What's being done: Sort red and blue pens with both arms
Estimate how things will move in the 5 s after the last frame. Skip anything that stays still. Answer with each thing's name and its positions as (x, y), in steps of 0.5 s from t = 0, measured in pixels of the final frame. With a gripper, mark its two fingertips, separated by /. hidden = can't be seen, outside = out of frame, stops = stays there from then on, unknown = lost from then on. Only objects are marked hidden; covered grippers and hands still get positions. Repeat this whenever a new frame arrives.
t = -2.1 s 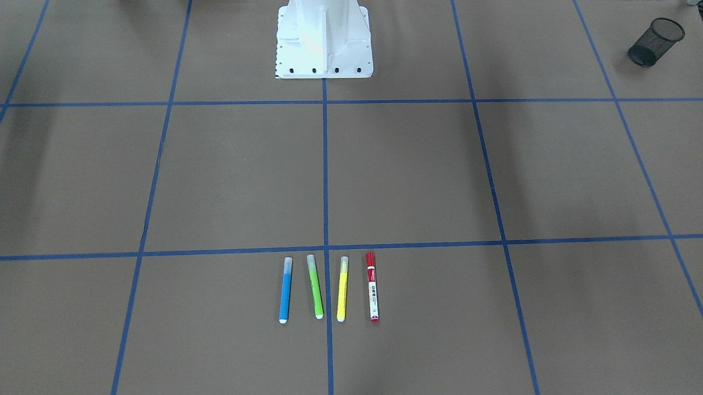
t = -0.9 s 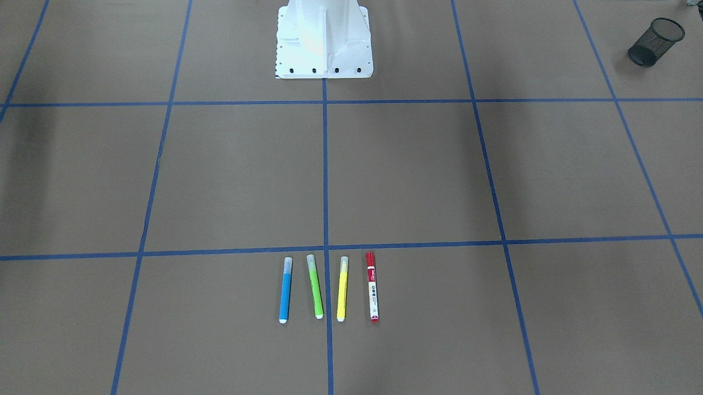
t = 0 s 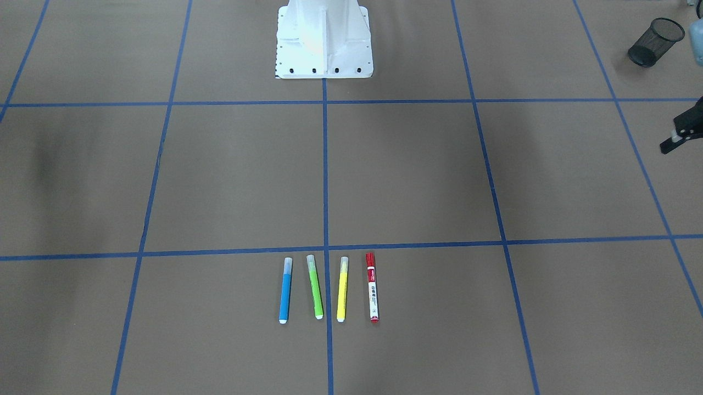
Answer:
red and white pen: (372, 287) (372, 287) (372, 287) (372, 287) (372, 287) (372, 287) (372, 289) (371, 291) (381, 283) (431, 241) (481, 198)
right gripper: outside outside (490, 239)/(519, 239) (438, 267)/(466, 267) (399, 276)/(426, 276) (365, 279)/(389, 279) (363, 280)/(382, 280) (364, 280)/(378, 280) (375, 270)/(385, 270) (424, 221)/(434, 221) (473, 172)/(483, 172)

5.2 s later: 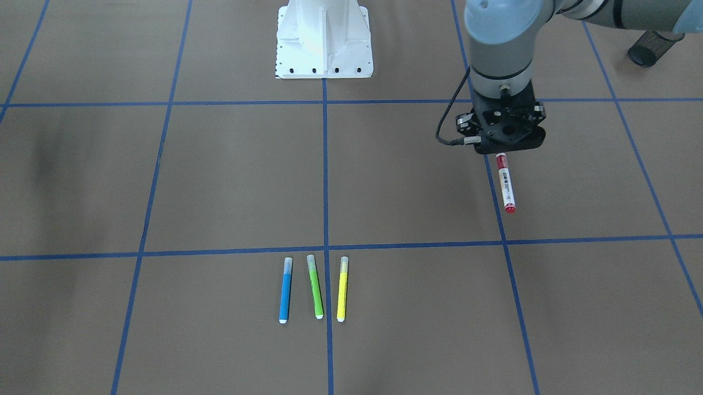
red and white pen: (505, 178) hidden hidden hidden hidden hidden hidden hidden (678, 1) (678, 3) (676, 9)

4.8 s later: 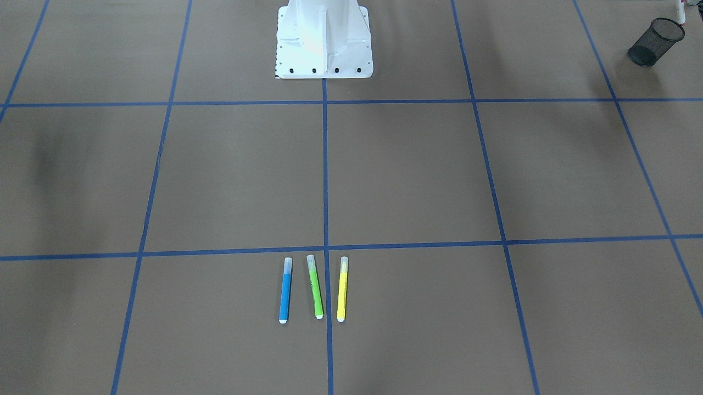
red and white pen: (679, 4) (671, 17) (664, 31) (659, 39) stops
left gripper: outside outside outside outside outside outside outside (22, 210)/(49, 210) (78, 222)/(105, 222) (153, 239)/(180, 240) (225, 255)/(252, 256)

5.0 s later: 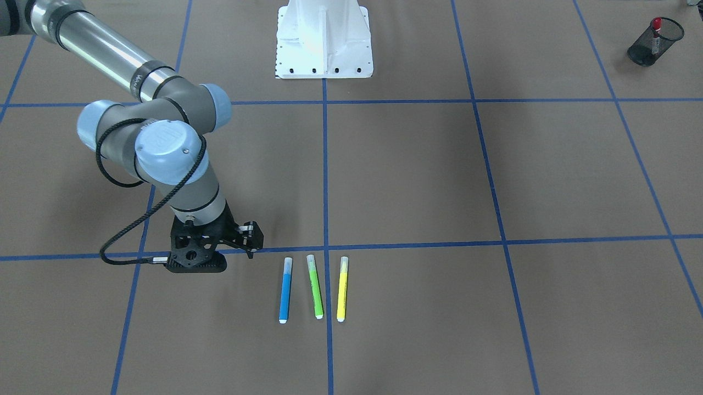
blue pen: (286, 290) (286, 290) (286, 290) (286, 290) (286, 290) (286, 290) (285, 291) (282, 295) (271, 295) (221, 281) (116, 255)
left gripper: (223, 255)/(250, 256) (254, 261)/(280, 263) (275, 266)/(299, 269) (278, 269)/(300, 271) (280, 269)/(297, 271) (281, 269)/(294, 270) (282, 269)/(292, 271) (281, 271)/(291, 273) (272, 269)/(281, 271) (222, 252)/(232, 254) (116, 223)/(126, 225)

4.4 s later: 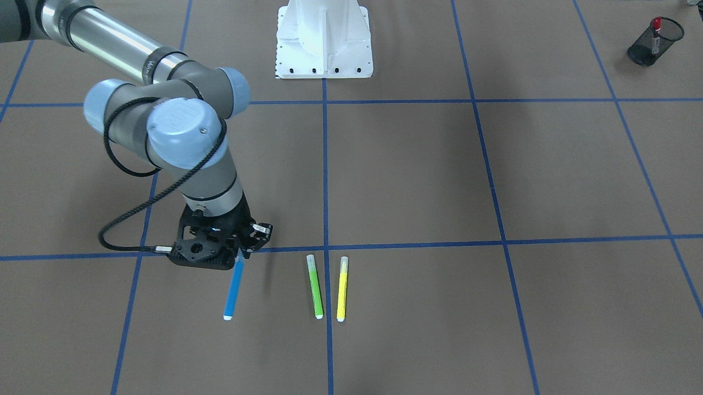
blue pen: (235, 284) (130, 258) (38, 236) hidden hidden hidden hidden hidden hidden hidden hidden
left gripper: (236, 256)/(246, 258) (130, 227)/(140, 229) (36, 202)/(47, 203) outside outside outside outside outside outside outside outside

